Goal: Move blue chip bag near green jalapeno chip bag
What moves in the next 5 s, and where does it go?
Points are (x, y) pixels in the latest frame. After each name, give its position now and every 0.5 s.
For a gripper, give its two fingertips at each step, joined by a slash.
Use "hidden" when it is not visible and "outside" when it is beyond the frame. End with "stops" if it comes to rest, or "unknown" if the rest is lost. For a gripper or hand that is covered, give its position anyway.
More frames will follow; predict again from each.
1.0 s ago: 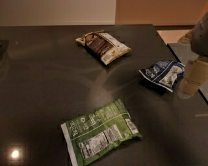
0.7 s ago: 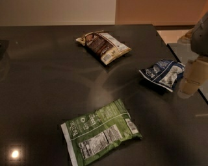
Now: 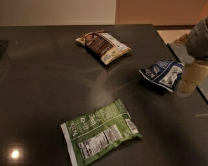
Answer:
blue chip bag: (164, 75) (164, 75) (164, 75) (164, 74) (163, 74) (165, 72) (167, 70) (161, 72) (153, 78) (143, 85) (137, 91)
robot gripper: (174, 43)/(181, 95) (168, 50)/(180, 97) (162, 56)/(179, 98) (161, 60)/(177, 94) (160, 64)/(174, 90) (162, 69)/(171, 81) (163, 70)/(166, 73) (157, 68)/(160, 73) (149, 72)/(150, 76) (140, 78)/(141, 82) (134, 85)/(135, 89)

